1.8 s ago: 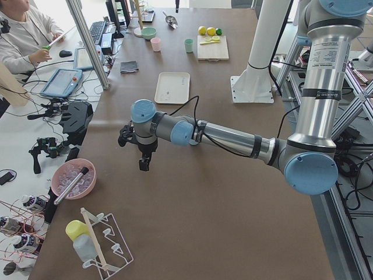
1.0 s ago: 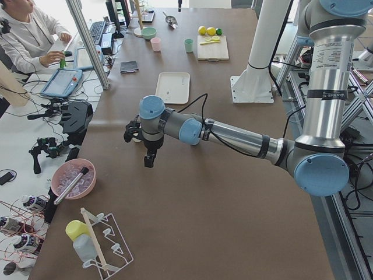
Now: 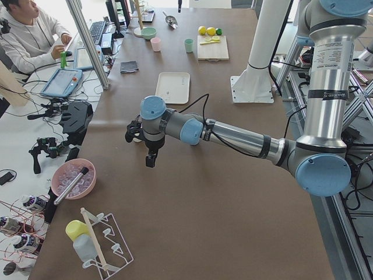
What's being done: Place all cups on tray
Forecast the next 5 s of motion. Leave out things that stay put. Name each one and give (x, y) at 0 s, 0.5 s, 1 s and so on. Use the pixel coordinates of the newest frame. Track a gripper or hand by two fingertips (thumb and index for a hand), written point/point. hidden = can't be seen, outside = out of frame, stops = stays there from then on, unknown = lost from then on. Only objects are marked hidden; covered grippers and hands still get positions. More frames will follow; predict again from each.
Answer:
green cup: (189, 45) (189, 45) (189, 45) (189, 45) (189, 45) (189, 45) (189, 45) (188, 45) (183, 49) (177, 60) hidden
blue cup: (194, 136) hidden hidden hidden hidden hidden hidden hidden (194, 136) (194, 136) (190, 127)
robot's left gripper: (153, 165)/(159, 148) (157, 160)/(165, 143) (162, 159)/(169, 142) (159, 157)/(166, 140) (160, 152)/(166, 135) (161, 151)/(166, 134) (161, 150)/(166, 134) (161, 151)/(167, 134) (164, 144)/(167, 128) (178, 140)/(180, 126) (187, 143)/(190, 130)
robot's right gripper: (178, 13)/(178, 9) (177, 13)/(177, 9) (176, 15)/(175, 11) (177, 25)/(175, 21) (178, 36)/(177, 33) (181, 40)/(180, 37) (186, 42)/(185, 39) (187, 43)/(187, 42) (182, 46)/(182, 45) (176, 58)/(176, 58) (174, 66)/(174, 66)

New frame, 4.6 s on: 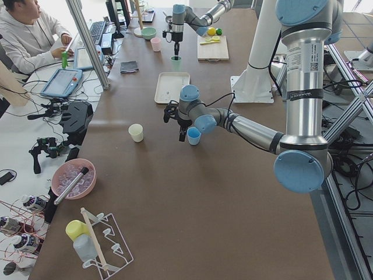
pink cup: (156, 44) (156, 44) (156, 44) (156, 44) (156, 44) (156, 44) (156, 44) (156, 44) (156, 44) (155, 48) (155, 53)
blue cup: (194, 136) (189, 124) (184, 112) (179, 100) (177, 94) (175, 89) (174, 86) stops
robot's left gripper: (181, 141)/(184, 128) (188, 143)/(191, 132) (189, 137)/(190, 134) (178, 106)/(178, 106) (168, 85)/(168, 85) (171, 87)/(171, 87) (170, 90)/(171, 83) (167, 91)/(168, 81) (158, 95)/(160, 85) (139, 114)/(145, 103) (128, 133)/(133, 122)
robot's right gripper: (175, 61)/(175, 61) (174, 68)/(174, 68) (176, 71)/(176, 71) (173, 69)/(174, 66) (166, 54)/(168, 50) (163, 44)/(165, 39) (158, 39)/(161, 34) (154, 40)/(158, 35) (156, 42)/(159, 38) (158, 43)/(159, 42) (154, 48)/(154, 47)

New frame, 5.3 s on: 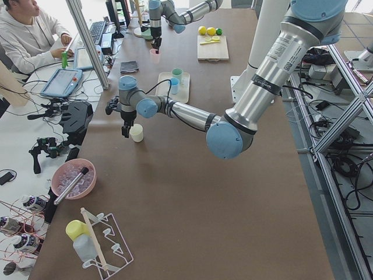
pink cup: (155, 56) (161, 62) (166, 68) (167, 71) (166, 73) stops
pale yellow cup: (136, 132) (137, 132) (137, 131) (145, 101) (152, 96) (159, 93) (166, 91) stops
hand on the right: (64, 40)/(68, 43) (64, 40)/(68, 43) (64, 40)/(68, 43) (64, 40)/(68, 43) (64, 40)/(68, 43) (64, 40)/(68, 43) (63, 40)/(68, 43) (63, 40)/(67, 43) (55, 33)/(58, 38) (38, 18)/(38, 25) (33, 13)/(32, 22)
robot's left gripper: (127, 138)/(132, 127) (130, 143)/(134, 134) (135, 131)/(135, 130) (142, 105)/(142, 105) (158, 95)/(158, 94) (164, 94)/(164, 93) (148, 108)/(152, 97) (138, 137)/(145, 125) (139, 164)/(149, 150) (149, 180)/(157, 165) (152, 181)/(160, 164)
robot's right gripper: (156, 54)/(156, 54) (164, 63)/(164, 63) (167, 68)/(167, 68) (168, 70)/(168, 69) (165, 70)/(167, 67) (162, 65)/(165, 61) (161, 51)/(163, 48) (164, 35)/(165, 31) (170, 25)/(170, 21) (175, 18)/(175, 14) (177, 17)/(176, 13)

